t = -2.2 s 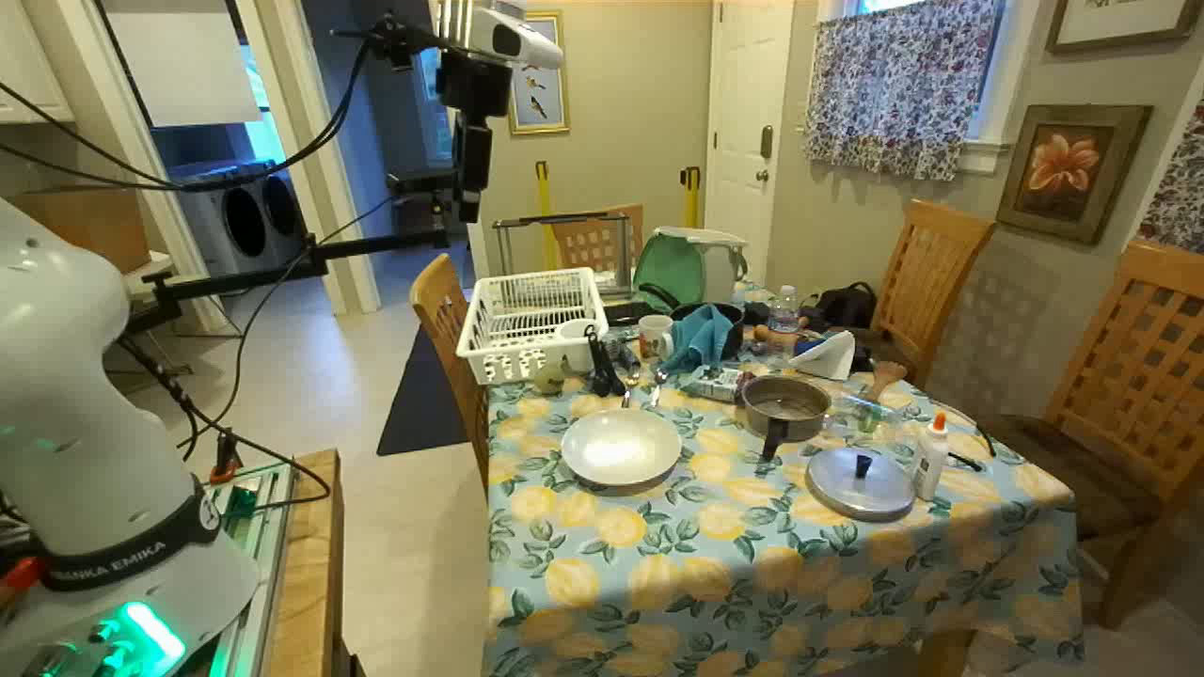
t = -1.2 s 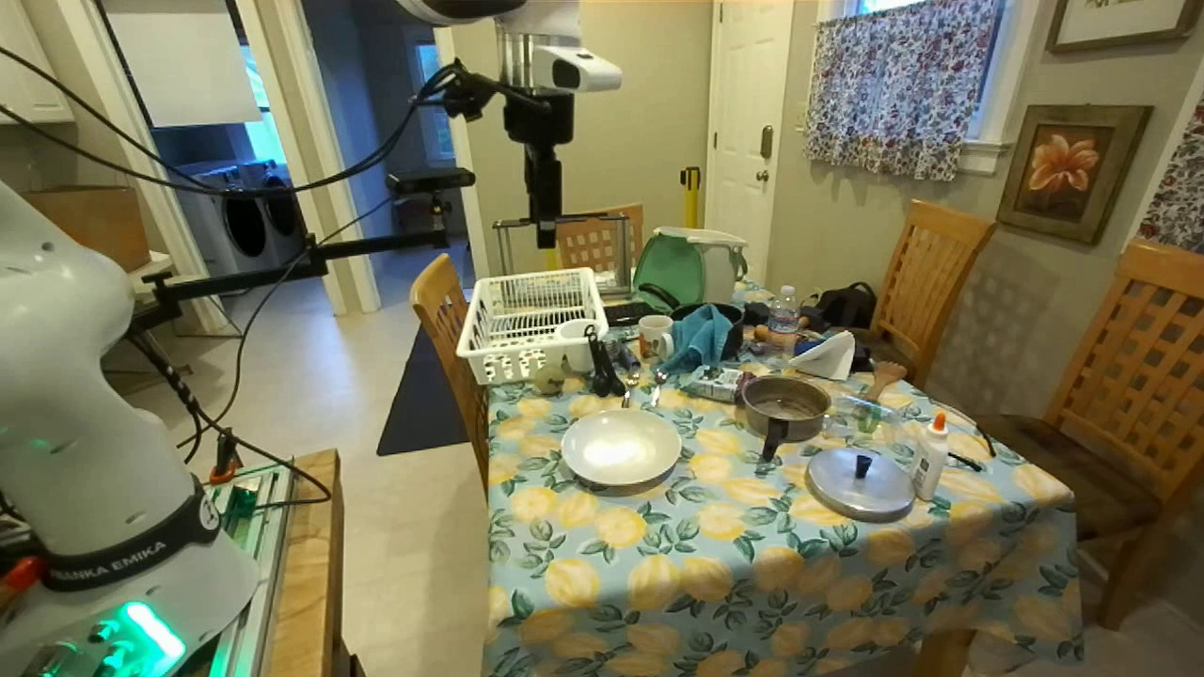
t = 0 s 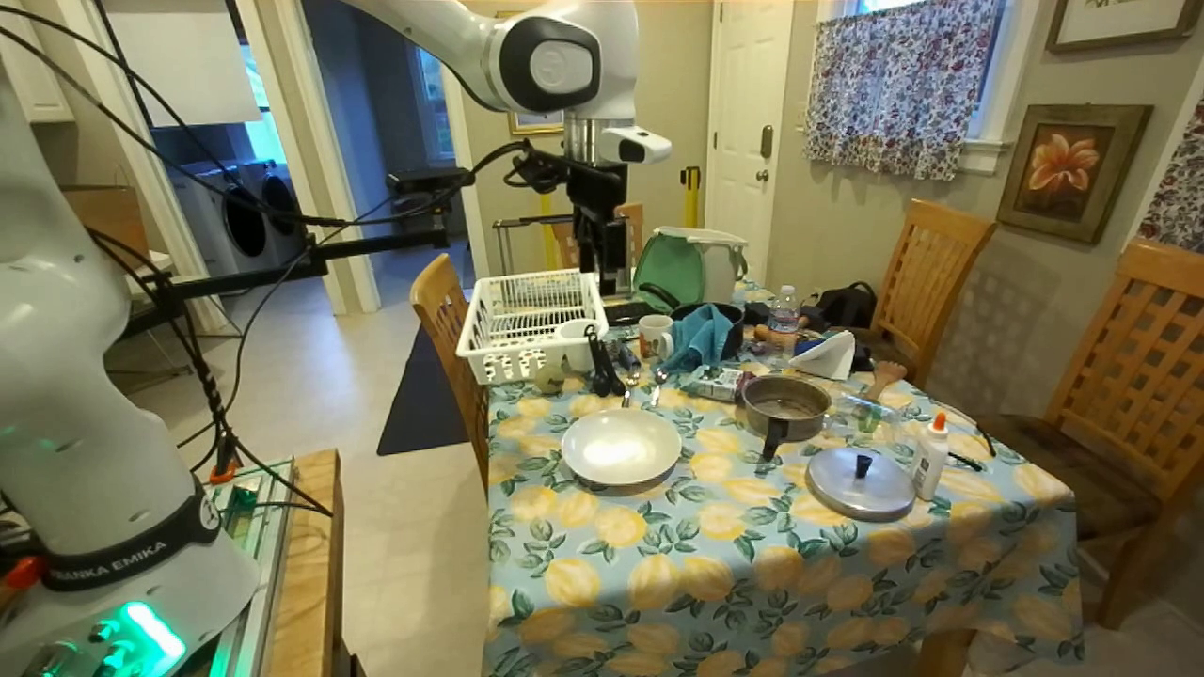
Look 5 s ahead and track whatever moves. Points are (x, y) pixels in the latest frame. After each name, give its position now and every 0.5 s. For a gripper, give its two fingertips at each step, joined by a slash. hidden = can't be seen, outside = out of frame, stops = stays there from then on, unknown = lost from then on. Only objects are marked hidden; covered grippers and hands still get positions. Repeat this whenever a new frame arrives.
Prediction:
gripper: (610, 294)/(591, 274) (612, 295)/(592, 275) (653, 307)/(627, 290) (681, 325)/(654, 307) (684, 329)/(658, 311) (694, 337)/(674, 316) (702, 352)/(684, 330) (707, 360)/(688, 338) (698, 376)/(678, 354) (699, 386)/(676, 365) (699, 389)/(675, 368)

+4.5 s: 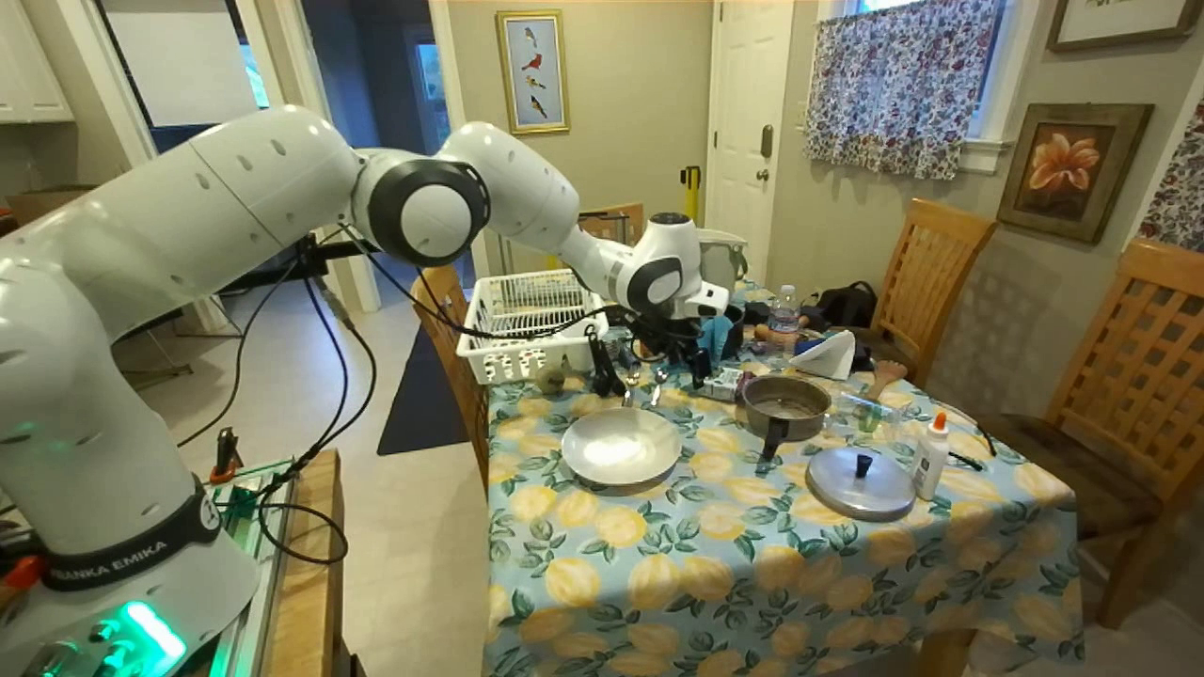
gripper: (699, 387)/(676, 365) (699, 389)/(675, 368) (712, 388)/(687, 367) (706, 399)/(680, 379) (707, 404)/(680, 384) (706, 398)/(680, 378) (702, 389)/(689, 378) (696, 385)/(695, 384) (697, 378)/(697, 378) (686, 366)/(686, 365) (663, 364)/(662, 363)

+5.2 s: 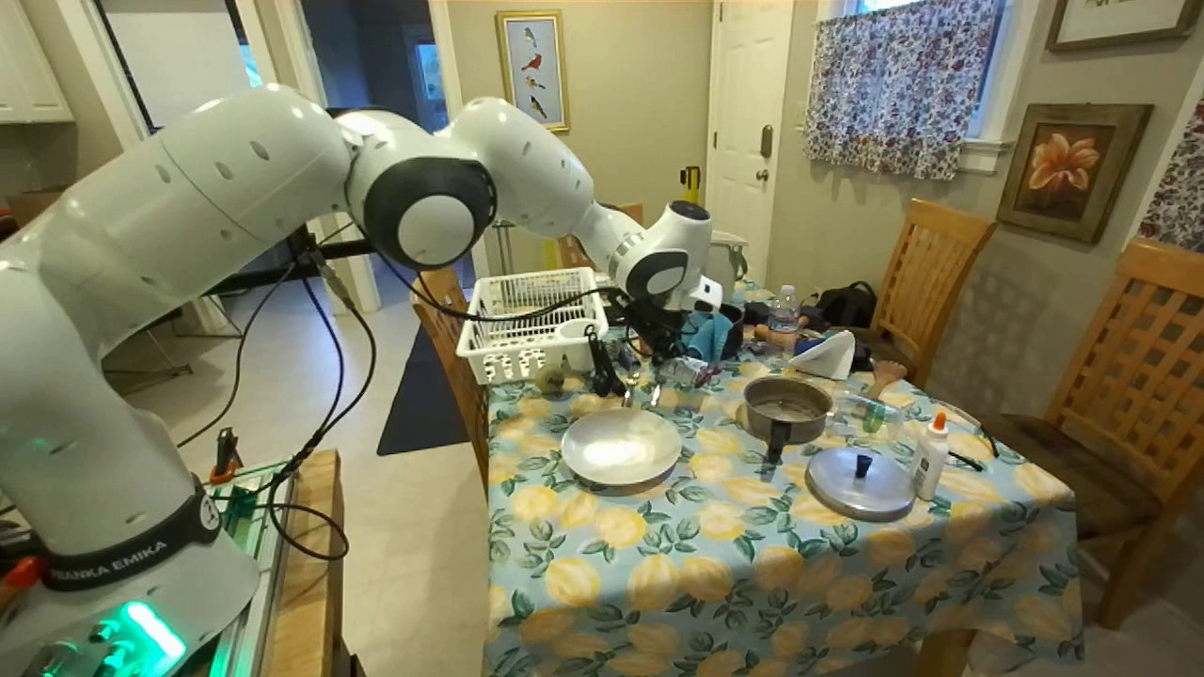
silver and purple snack packet: (685, 374) (670, 386) (655, 398) (643, 410) (638, 422) (631, 433) stops
gripper: (658, 365)/(658, 365) (638, 375)/(638, 375) (615, 383)/(615, 383) (608, 396)/(607, 395) (606, 405)/(606, 404) (598, 414)/(598, 405) (601, 417)/(600, 391) (629, 403)/(619, 374) (652, 388)/(627, 365) (657, 393)/(626, 373) (662, 395)/(628, 378)

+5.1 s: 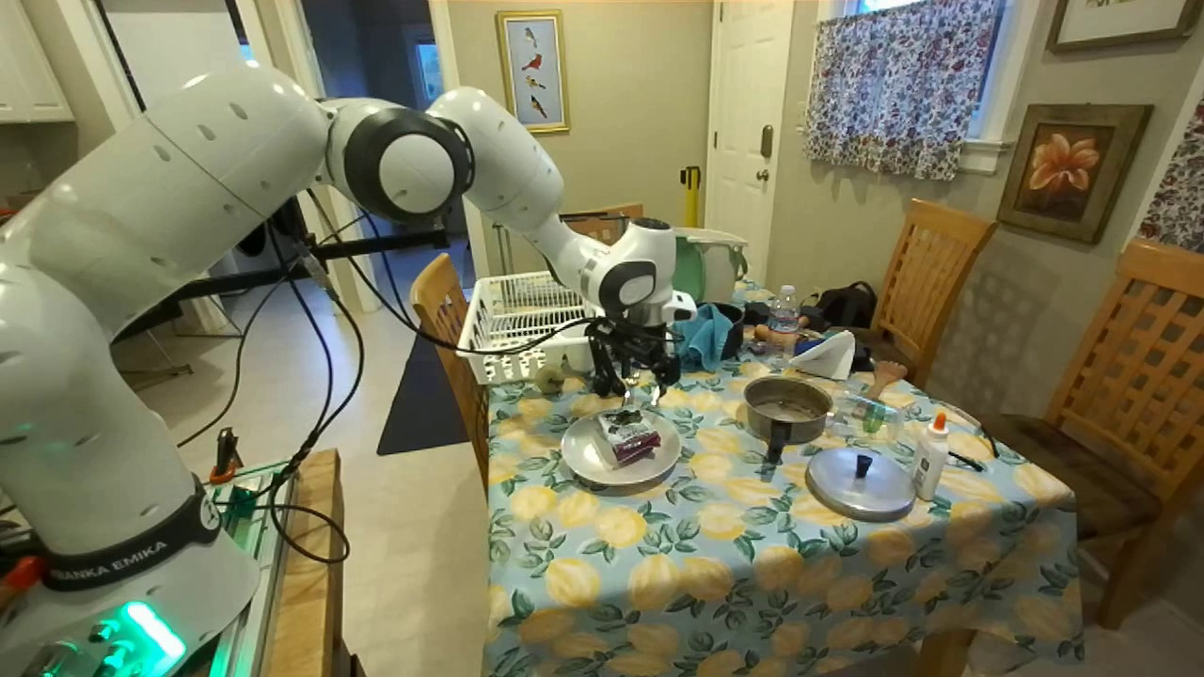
gripper: (662, 395)/(628, 378) (658, 396)/(623, 383) (657, 398)/(622, 386) (657, 401)/(629, 392) (663, 401)/(628, 391) (656, 403)/(636, 397) (650, 400)/(645, 399) (650, 400)/(645, 398) (652, 383)/(647, 382) (655, 373)/(650, 371) (651, 374)/(647, 372)

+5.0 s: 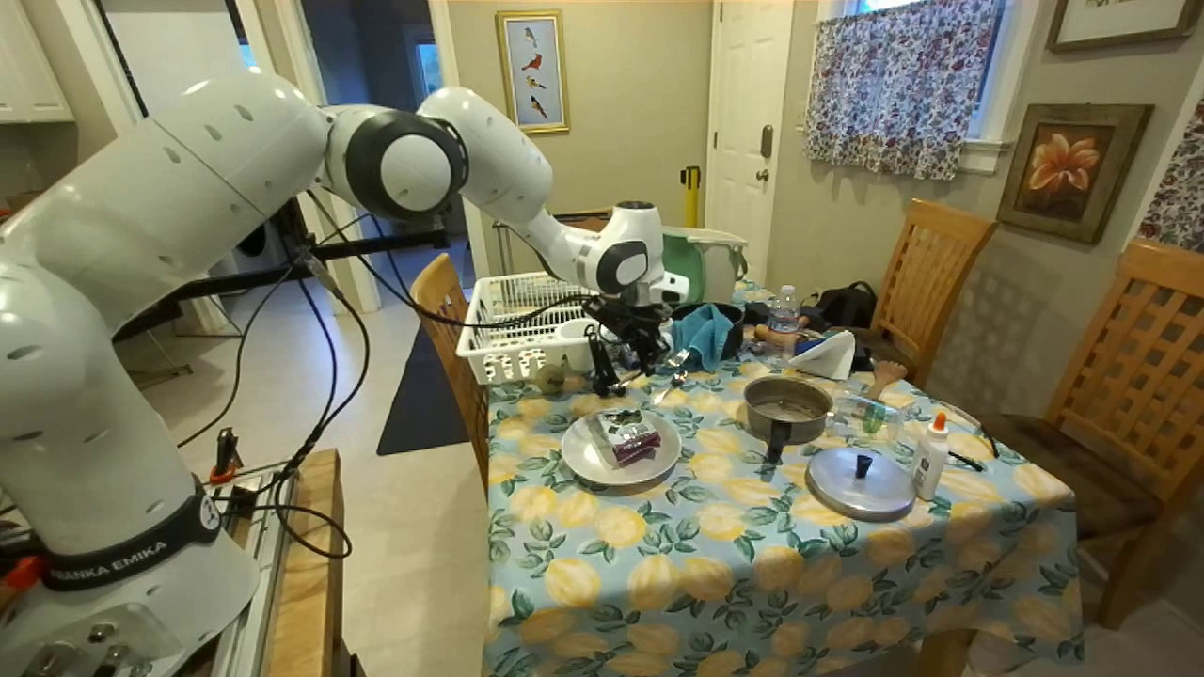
metal fork: (645, 372) (634, 384) (626, 387) (620, 400) (617, 420) (616, 445) (615, 468) (620, 482) (619, 494) (620, 503) (626, 506)
gripper: (651, 374)/(647, 372) (641, 389)/(639, 385) (635, 386)/(633, 382) (626, 403)/(625, 398) (620, 425)/(619, 420) (621, 450)/(620, 445) (620, 474)/(619, 468) (627, 486)/(626, 480) (625, 498)/(624, 491) (623, 508)/(622, 502) (632, 509)/(631, 496)

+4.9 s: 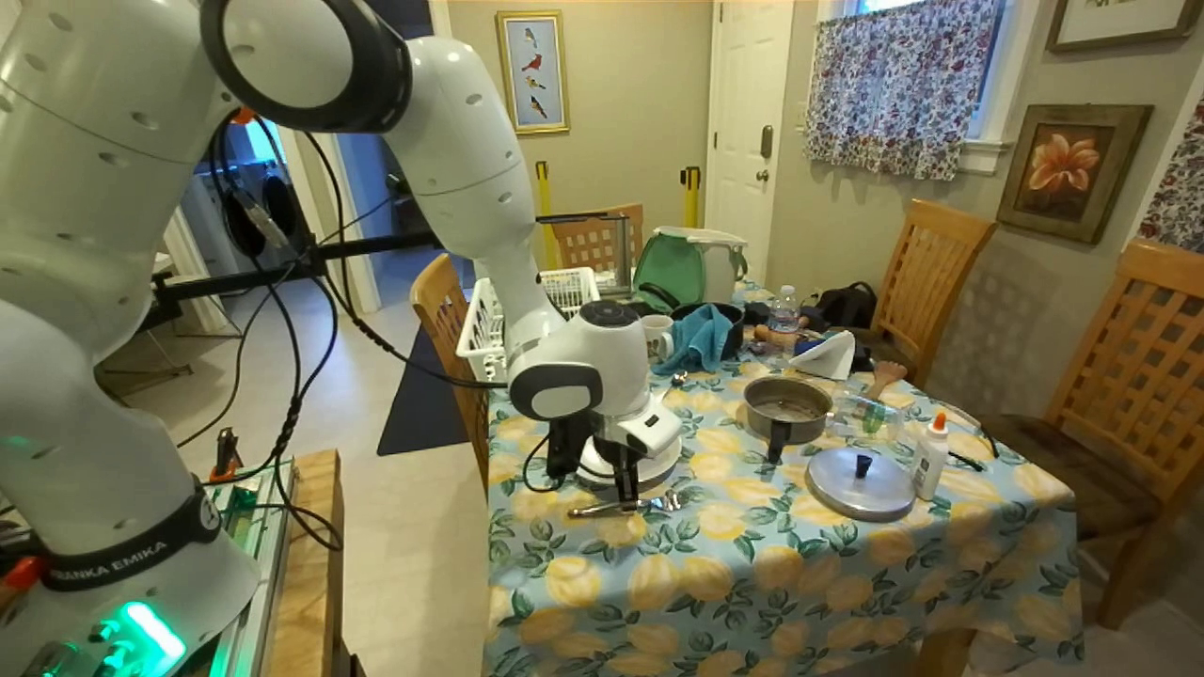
gripper: (631, 508)/(630, 499) (638, 512)/(634, 480) (647, 493)/(639, 454) (682, 451)/(667, 416) (708, 406)/(683, 378) (698, 400)/(670, 376) (701, 402)/(672, 378) (693, 395)/(659, 377) (694, 386)/(657, 374) (691, 389)/(653, 378) (687, 399)/(651, 387)

